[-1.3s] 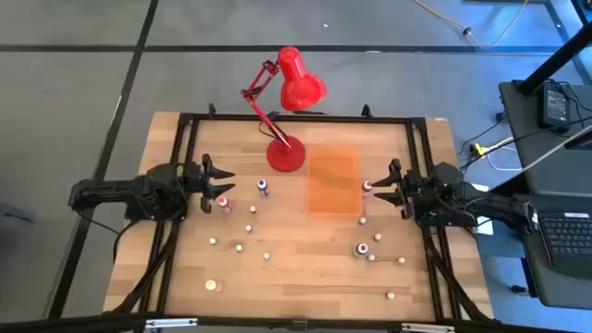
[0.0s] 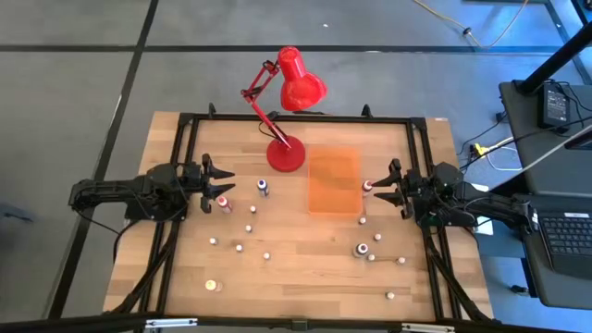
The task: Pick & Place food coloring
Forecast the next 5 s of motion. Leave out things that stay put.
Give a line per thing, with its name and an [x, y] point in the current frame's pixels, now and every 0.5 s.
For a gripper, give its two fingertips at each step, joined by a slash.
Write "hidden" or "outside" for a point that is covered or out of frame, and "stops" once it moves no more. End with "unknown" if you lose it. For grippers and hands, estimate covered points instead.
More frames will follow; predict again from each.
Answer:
robot's right gripper: [373, 194]/[371, 185] [374, 194]/[371, 185] [373, 194]/[371, 185] [374, 194]/[371, 185] [374, 194]/[371, 185] [373, 194]/[371, 185] [374, 194]/[371, 185] [373, 194]/[371, 185] [373, 195]/[372, 185] [374, 181]/[373, 173] [376, 181]/[377, 165]

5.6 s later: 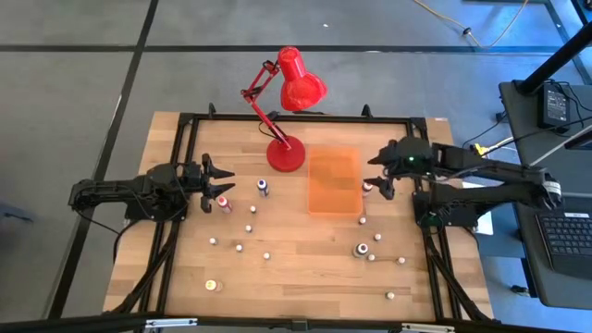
red food coloring bottle: [366, 189] [366, 189] hidden hidden hidden hidden hidden hidden hidden [351, 154] [351, 154]
robot's right gripper: [363, 181]/[368, 164] [365, 192]/[368, 174] [366, 191]/[368, 180] [370, 183]/[371, 176] [358, 158]/[361, 152] [350, 154]/[352, 147] [348, 155]/[351, 145] [349, 152]/[354, 138] [345, 182]/[346, 167] [360, 218]/[361, 204] [370, 216]/[373, 203]

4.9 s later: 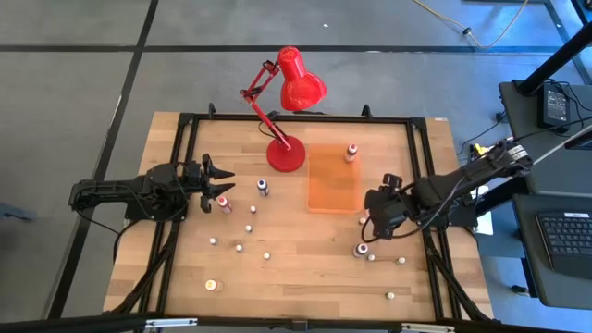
robot's right gripper: [371, 214]/[374, 200] [364, 225]/[367, 213] [361, 226]/[364, 214] [362, 222]/[363, 218] [362, 213]/[363, 209] [344, 193]/[345, 190] [335, 196]/[336, 193] [335, 197]/[336, 193] [335, 198]/[337, 191] [340, 197]/[342, 188] [369, 225]/[371, 215]

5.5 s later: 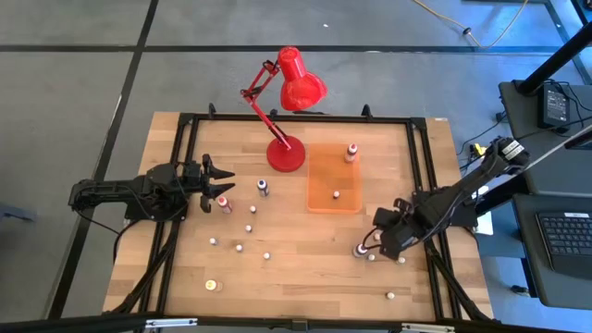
robot's right gripper: [381, 236]/[384, 227] [378, 239]/[380, 230] [376, 238]/[377, 229] [378, 239]/[379, 232] [379, 237]/[380, 233] [368, 205]/[369, 201] [351, 190]/[352, 187] [345, 194]/[346, 191] [344, 197]/[345, 193] [344, 197]/[345, 193] [348, 200]/[349, 195]

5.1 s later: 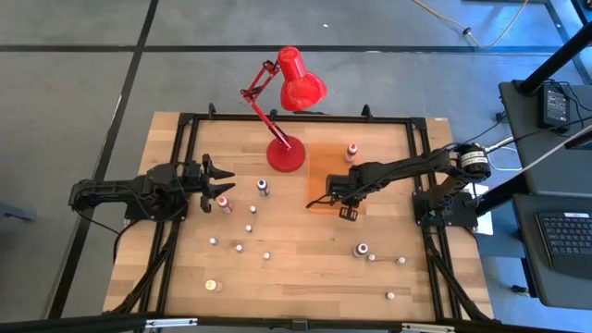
robot's right gripper: [348, 200]/[349, 195] [350, 202]/[352, 193] [349, 198]/[352, 189] [375, 234]/[374, 223] [397, 249]/[400, 239] [398, 257]/[403, 244] [402, 262]/[407, 250] [401, 261]/[403, 253] stops

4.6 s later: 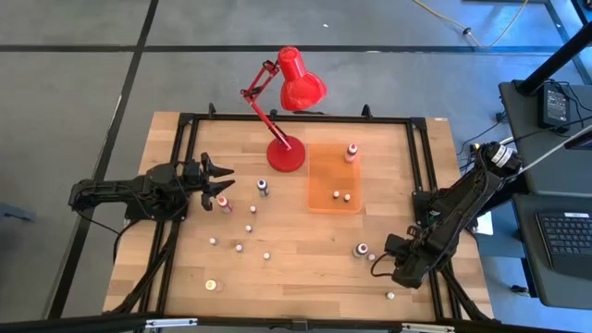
robot's right gripper: [398, 263]/[400, 257] [398, 263]/[400, 257] [401, 263]/[403, 258] [400, 262]/[402, 255] [399, 262]/[401, 254] [396, 260]/[399, 252] [394, 258]/[396, 250] [396, 256]/[396, 253] [400, 240]/[401, 237] [358, 203]/[359, 199] [344, 186]/[345, 182]

